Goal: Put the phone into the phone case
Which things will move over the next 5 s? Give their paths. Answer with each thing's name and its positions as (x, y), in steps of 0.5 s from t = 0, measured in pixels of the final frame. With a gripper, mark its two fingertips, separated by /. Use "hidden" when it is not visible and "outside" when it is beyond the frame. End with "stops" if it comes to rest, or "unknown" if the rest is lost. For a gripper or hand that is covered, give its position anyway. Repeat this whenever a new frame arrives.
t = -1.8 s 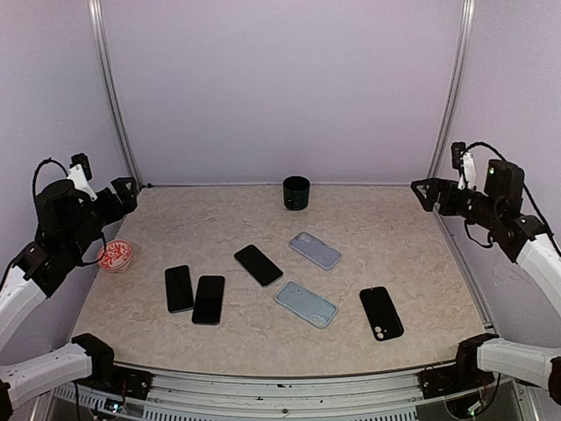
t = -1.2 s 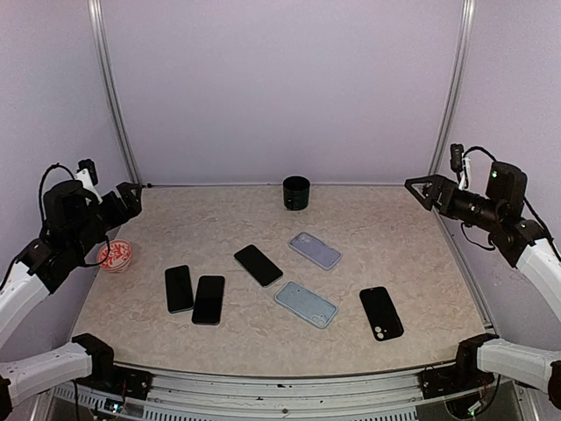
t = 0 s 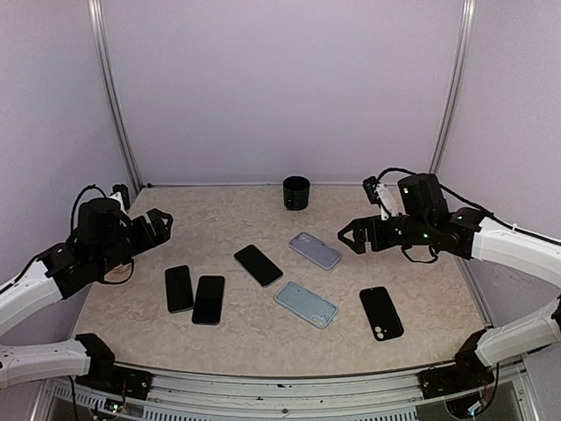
silver phone with black screen: (259, 265) (259, 265) (259, 265) (259, 265) (259, 265) (259, 265) (259, 265) (259, 265) (262, 265) (267, 266) (274, 272)
robot's left gripper: (142, 232)/(171, 218) (162, 248)/(192, 238) (175, 256)/(206, 247) (179, 264)/(209, 254) (177, 264)/(207, 254) (177, 264)/(207, 254) (177, 266)/(206, 255) (177, 266)/(207, 255) (179, 268)/(210, 258) (185, 262)/(215, 252) (189, 262)/(219, 251)
robot's right gripper: (339, 236)/(367, 229) (305, 269)/(334, 250) (294, 287)/(320, 265) (272, 279)/(299, 258) (258, 281)/(284, 261) (256, 285)/(282, 266) (255, 287)/(280, 269) (257, 284)/(277, 269) (261, 280)/(281, 263) (265, 278)/(285, 261) (278, 292)/(299, 274)

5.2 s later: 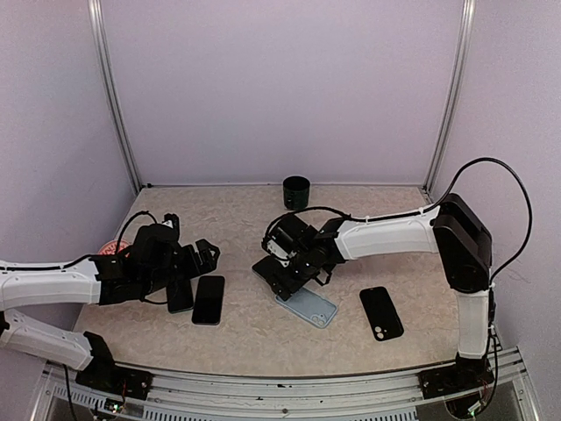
silver phone with black screen: (277, 275) (277, 275) (276, 275) (275, 275) (286, 241) (326, 246) (340, 256) (352, 246) (371, 226) stops
robot's left gripper: (188, 262)/(218, 251) (185, 267)/(214, 256) (184, 269)/(213, 258) (185, 269)/(214, 257) (189, 268)/(219, 258) (229, 249)/(262, 249) (278, 234)/(305, 235) (273, 275)/(302, 271) (280, 307)/(311, 303) (283, 306)/(315, 302) (311, 285)/(343, 282)
robot's right gripper: (274, 292)/(299, 271) (270, 290)/(296, 270) (271, 292)/(296, 274) (274, 289)/(292, 274) (286, 259)/(306, 242) (328, 269)/(350, 252) (335, 286)/(356, 266) (358, 267)/(383, 251) (368, 251)/(394, 237) stops

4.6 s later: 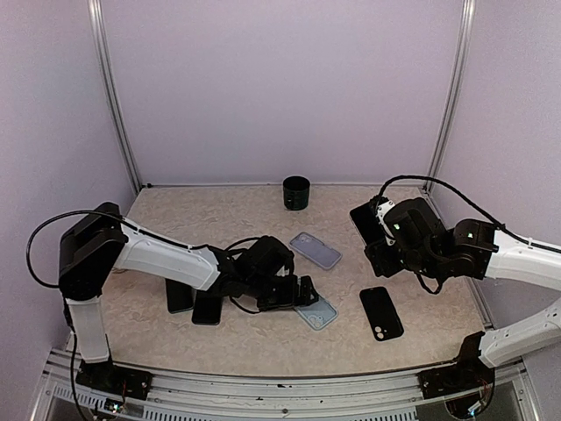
silver phone with black screen: (371, 226) (373, 225) (374, 223) (375, 221) (376, 218) (376, 218) (377, 218) (386, 240) (396, 283) (412, 293) (412, 293)
light blue phone case: (309, 305) (317, 302) (326, 298) (326, 298) (325, 298) (325, 298) (325, 298) (322, 298) (318, 296) (313, 294) (310, 294)
robot's left gripper: (285, 303)/(317, 298) (308, 288)/(339, 286) (301, 299)/(323, 304) (300, 300)/(314, 306) (277, 283)/(292, 291) (318, 284)/(338, 295) (320, 309)/(341, 320) (311, 314)/(333, 324) (302, 306)/(325, 318) (281, 290)/(304, 303) (267, 258)/(295, 272)
robot's right gripper: (368, 251)/(395, 237) (371, 248)/(398, 235) (372, 247)/(398, 234) (371, 247)/(399, 233) (373, 244)/(401, 230) (373, 244)/(401, 230) (373, 243)/(402, 229) (373, 243)/(403, 229) (374, 239)/(403, 226) (370, 241)/(400, 229) (375, 242)/(406, 234)

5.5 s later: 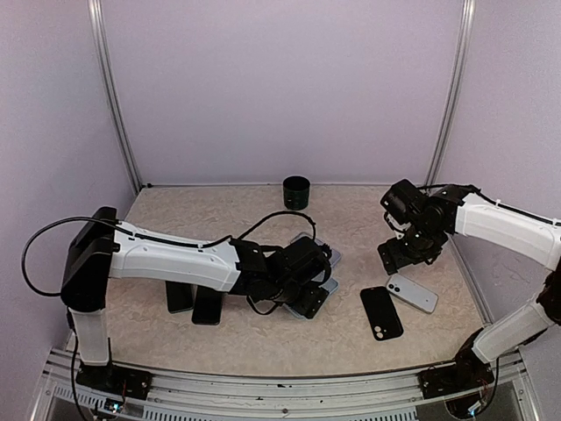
light blue phone case: (310, 294) (310, 292) (305, 287) (299, 284) stops
robot's left gripper: (295, 284)/(320, 302) (290, 295)/(312, 315) (257, 282)/(280, 300) (267, 262)/(294, 280) (329, 215)/(357, 219) (366, 261)/(386, 257) (374, 271)/(392, 262) (372, 273)/(391, 264) (373, 279)/(393, 268) stops
robot's right gripper: (386, 266)/(417, 255) (388, 276)/(421, 258) (389, 279)/(423, 261) (392, 258)/(428, 259) (416, 260)/(445, 280) (426, 267)/(450, 294) (427, 284)/(448, 312) (426, 286)/(446, 314) (425, 282)/(445, 310) (421, 281)/(441, 308) (412, 273)/(434, 295)

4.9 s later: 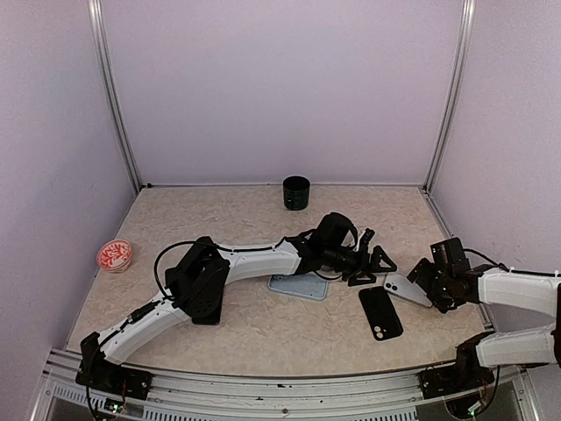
silver phone with black screen: (409, 289) (404, 286) (402, 285) (398, 283) (392, 281) (392, 281) (391, 274) (388, 255) (352, 298) (345, 294) (336, 293)
robot's left gripper: (375, 282)/(395, 271) (378, 282)/(396, 270) (375, 282)/(393, 270) (371, 282)/(392, 267) (371, 283)/(386, 271) (371, 282)/(373, 281) (374, 276)/(375, 275) (362, 237)/(364, 238) (318, 293)/(319, 297) (308, 293)/(310, 297) (308, 302)/(308, 305)
robot's right gripper: (413, 274)/(435, 297) (407, 269)/(430, 289) (404, 267)/(427, 286) (400, 266)/(424, 285) (393, 266)/(416, 283) (397, 269)/(421, 288) (402, 255)/(426, 275) (398, 208)/(421, 225) (380, 233)/(395, 249) (371, 251)/(376, 272) (370, 246)/(370, 270)

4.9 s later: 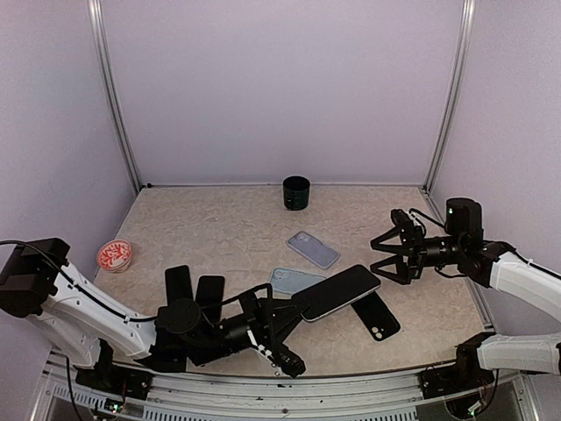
silver phone with black screen: (336, 293) (337, 296) (340, 301) (340, 301) (345, 285) (351, 265) (356, 251) (341, 254) (318, 254) (301, 266) (301, 269)
robot's left gripper: (308, 303)/(309, 307) (310, 306)/(311, 309) (313, 310)/(313, 313) (312, 308)/(313, 311) (312, 309)/(312, 312) (288, 253)/(312, 295) (279, 185)/(316, 210) (246, 212)/(271, 204) (254, 259)/(276, 246) (257, 270)/(276, 253) (261, 271)/(278, 253)
robot's right gripper: (372, 245)/(371, 269) (360, 261)/(360, 280) (345, 277)/(346, 290) (340, 287)/(341, 299) (341, 292)/(341, 294) (346, 265)/(346, 267) (358, 244)/(358, 245) (345, 250)/(346, 251) (317, 250)/(318, 251) (301, 260)/(302, 261) (302, 265)/(303, 266)

